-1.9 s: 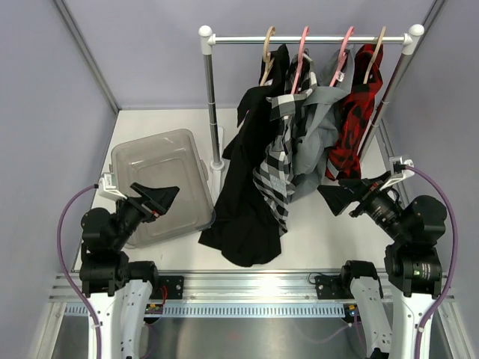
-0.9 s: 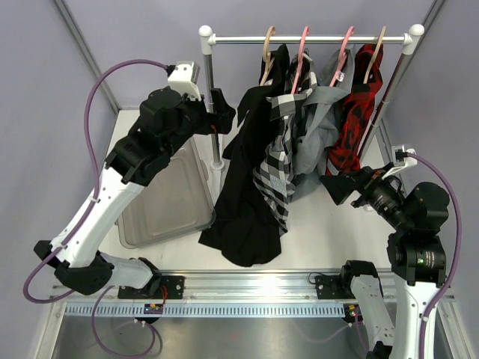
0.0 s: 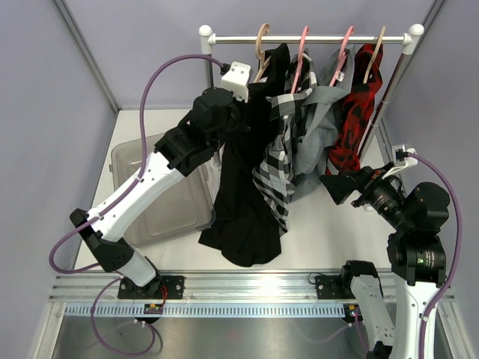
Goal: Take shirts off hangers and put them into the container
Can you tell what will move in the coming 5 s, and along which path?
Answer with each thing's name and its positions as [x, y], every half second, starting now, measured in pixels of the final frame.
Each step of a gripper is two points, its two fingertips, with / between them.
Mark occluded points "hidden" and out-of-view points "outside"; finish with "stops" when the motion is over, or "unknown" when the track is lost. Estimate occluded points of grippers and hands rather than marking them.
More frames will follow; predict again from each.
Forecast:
black shirt: [246, 172] [246, 171] [229, 165] [230, 188] [231, 200] [230, 201] [230, 200] [231, 197] [233, 194] [245, 191] [250, 199]
beige hanger: [260, 78] [260, 74] [214, 91] [220, 131] [224, 148] [225, 147] [232, 144] [245, 138] [259, 130] [290, 115] [282, 120]
black and white checkered shirt: [283, 144] [283, 144] [283, 144] [283, 144] [283, 144] [283, 144] [284, 145] [286, 148] [293, 152] [314, 164] [312, 166]
pink hanger: [298, 81] [298, 81] [298, 81] [298, 81] [298, 81] [299, 81] [300, 81] [301, 81] [308, 81] [330, 82] [332, 82]
grey shirt: [320, 126] [320, 126] [320, 126] [320, 126] [320, 126] [320, 126] [321, 126] [322, 126] [329, 125] [352, 123] [351, 124]
pink hanger: [338, 73] [338, 73] [338, 73] [338, 73] [338, 73] [338, 73] [338, 73] [338, 73] [344, 74] [363, 75] [363, 75]
red and black plaid shirt: [356, 116] [356, 116] [356, 116] [356, 116] [356, 116] [356, 116] [356, 116] [356, 116] [361, 116] [376, 114] [376, 114]
beige hanger: [369, 73] [369, 73] [369, 73] [369, 73] [369, 73] [369, 73] [369, 73] [369, 73] [373, 73] [385, 73] [385, 73]
robot's left gripper: [247, 105]/[248, 106] [244, 100]/[245, 100] [202, 126]/[203, 126] [204, 171]/[205, 171] [203, 173]/[204, 174] [205, 177]/[206, 177] [192, 190]/[209, 197] [199, 196]/[200, 197] [177, 191]/[178, 191] [192, 204]/[192, 204] [190, 189]/[212, 196]
robot's right gripper: [323, 174]/[343, 171] [322, 171]/[342, 168] [303, 148]/[319, 141] [247, 119]/[263, 107] [219, 135]/[235, 122] [221, 132]/[222, 131] [231, 124]/[234, 122] [245, 116]/[249, 114] [270, 103]/[275, 103] [297, 91]/[302, 92] [283, 101]/[287, 101]

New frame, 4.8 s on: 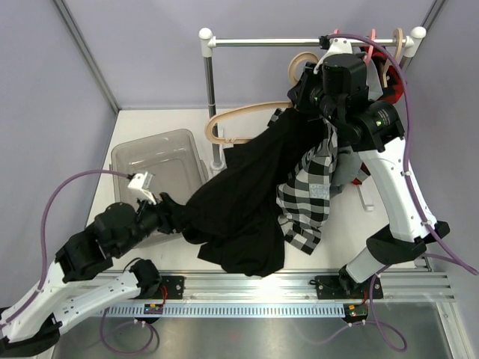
black shirt: [249, 197] [252, 203] [251, 202] [250, 201] [249, 200] [250, 198] [253, 196] [254, 202] stops
beige hanger: [289, 112] [267, 138] [259, 138] [251, 138] [241, 139] [225, 149] [207, 159] [210, 114] [246, 101] [256, 95] [264, 88]
black and white checkered shirt: [313, 166] [310, 165] [310, 164] [310, 163] [310, 163] [310, 163] [310, 163] [306, 150] stops
robot's left gripper: [186, 206]/[197, 208] [182, 139]/[208, 155] [225, 158]/[225, 158] [219, 157]/[219, 157] [211, 159]/[211, 159] [201, 163]/[201, 163] [166, 185]/[167, 185] [164, 150]/[164, 150] [221, 127]/[222, 127] [239, 109]/[239, 109] [214, 127]/[244, 137]
robot's right gripper: [291, 92]/[296, 93] [270, 114]/[275, 113] [266, 117]/[270, 115] [269, 133]/[296, 122] [252, 142]/[274, 132] [270, 133]/[270, 133] [309, 118]/[309, 118] [303, 146]/[303, 146] [301, 165]/[301, 165] [296, 171]/[296, 171] [288, 165]/[288, 165]

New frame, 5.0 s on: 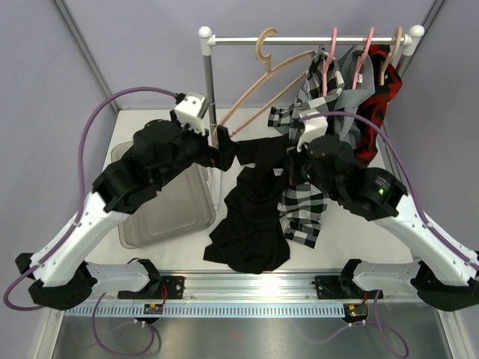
black shirt: [254, 205] [252, 206] [251, 207] [249, 209] [198, 177] [148, 151] [138, 145] [130, 139] [126, 137] [141, 157] [157, 176]
beige hanger: [265, 87] [264, 86] [264, 86] [263, 88] [255, 85] [267, 92] [268, 91] stops
black and white checkered shirt: [305, 150] [305, 150] [305, 151] [305, 151] [300, 155] [298, 158] stops
robot's left gripper: [210, 133]/[239, 145] [216, 182]/[234, 205] [226, 173]/[248, 196] [250, 165]/[250, 165] [155, 118]/[156, 118] [88, 50]/[89, 50] [85, 18]/[86, 18] [49, 3]/[50, 2] [101, 64]/[102, 64] [153, 150]/[154, 150] [153, 177]/[154, 177]
robot's right gripper: [284, 160]/[284, 160] [257, 130]/[257, 130] [243, 148]/[243, 148] [234, 173]/[234, 173] [276, 161]/[306, 146] [261, 175]/[291, 161] [256, 178]/[286, 161] [256, 177]/[287, 160] [260, 179]/[290, 162] [287, 156]/[321, 146] [312, 104]/[348, 103]

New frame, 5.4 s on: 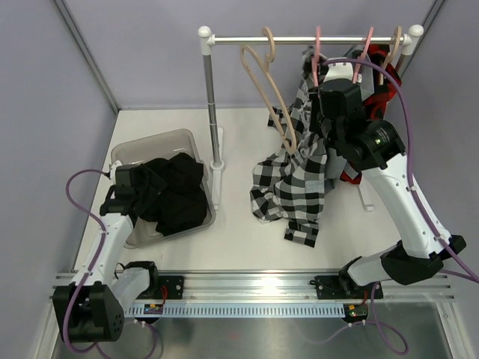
black shirt: [171, 194] [172, 191] [186, 191] [186, 191] [186, 192] [186, 187] [180, 188] [169, 195] [165, 197] stops
beige hanger: [270, 92] [270, 92] [270, 93] [270, 93] [270, 93] [270, 93] [268, 93] [266, 93] [265, 92] stops
black and white checkered shirt: [296, 161] [299, 158] [308, 153] [310, 153] [317, 156] [320, 161] [322, 171] [326, 187] [316, 211] [313, 222] [312, 224]
pink hanger: [316, 79] [319, 72] [330, 74] [328, 84] [339, 93] [342, 98] [342, 112] [344, 135] [317, 166] [297, 176] [289, 175]
grey shirt: [345, 120] [345, 120] [345, 120] [345, 120] [344, 120] [342, 120] [339, 120] [336, 120] [333, 121] stops
robot's left gripper: [149, 199]/[164, 183] [175, 161]/[199, 158] [153, 157]/[182, 152] [193, 171]/[219, 175] [204, 175]/[213, 177] [199, 160]/[199, 160] [137, 127]/[137, 127] [151, 171]/[151, 170] [184, 156]/[209, 160] [254, 162]/[269, 183] [278, 160]/[291, 181]
robot's right gripper: [315, 112]/[319, 112] [321, 100]/[324, 100] [338, 103]/[342, 103] [335, 117]/[339, 117] [351, 133]/[354, 133] [353, 138]/[356, 138] [350, 140]/[353, 139] [368, 167]/[371, 166] [337, 202]/[339, 201] [323, 206]/[325, 205] [316, 204]/[318, 203]

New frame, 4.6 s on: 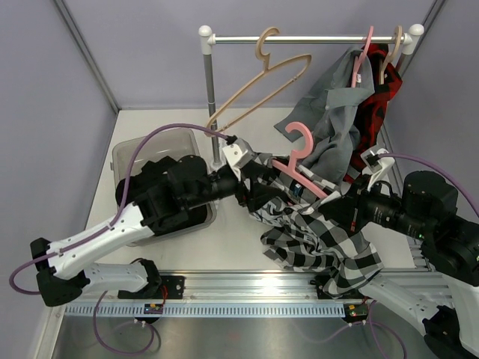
beige hanger: [260, 87] [265, 90] [259, 93] [252, 96] [258, 88] [279, 78] [270, 88] [267, 91] [270, 93] [269, 91] [272, 95]
black and white checkered shirt: [314, 223] [311, 224] [304, 218] [297, 211] [277, 204] [269, 203] [263, 199] [241, 206] [238, 213] stops
pink hanger: [293, 177] [288, 175] [282, 167] [277, 159] [259, 153] [242, 150] [225, 143] [210, 146] [236, 164] [247, 167] [258, 169]
grey shirt: [332, 121] [332, 121] [332, 121] [332, 121] [332, 121] [332, 121] [332, 121] [325, 133] stops
robot's left gripper: [268, 170]/[281, 190] [280, 156]/[294, 176] [292, 153]/[301, 161] [290, 142]/[292, 143] [266, 130]/[269, 131] [244, 125]/[248, 126] [216, 113]/[220, 114] [193, 118]/[197, 119] [236, 133]/[240, 134] [248, 134]/[252, 136] [244, 128]/[268, 141]
robot's right gripper: [320, 205]/[322, 204] [315, 205]/[317, 204] [316, 204]/[318, 203] [315, 209]/[335, 193] [338, 220]/[350, 210] [356, 207]/[356, 207] [361, 207]/[361, 207] [310, 201]/[310, 201] [338, 187]/[357, 167] [299, 191]/[311, 175] [307, 190]/[307, 190]

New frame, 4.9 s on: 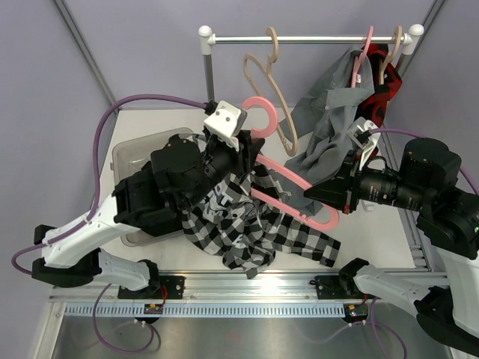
black and white checkered shirt: [241, 212] [241, 207] [245, 207] [234, 198] [209, 179] [152, 164] [146, 136] [147, 124] [148, 121] [152, 117] [155, 113]
pink hanger: [256, 168] [268, 173] [286, 181] [295, 183] [309, 172] [331, 138] [315, 139] [295, 138] [286, 140] [281, 144] [276, 149]
robot's left gripper: [253, 133]/[263, 139] [171, 135]/[206, 147] [188, 170]/[219, 184] [207, 177]/[207, 177] [133, 134]/[133, 134] [92, 81]/[92, 81] [41, 28]/[41, 28] outside outside outside outside
robot's right gripper: [305, 189]/[306, 188] [315, 193]/[316, 193] [337, 208]/[337, 208] [348, 221]/[348, 221] [366, 211]/[366, 211] [397, 176]/[397, 176] [350, 171]/[350, 171] [330, 160]/[331, 160] [318, 161]/[318, 161] [309, 164]/[309, 164] [310, 166]/[310, 166]

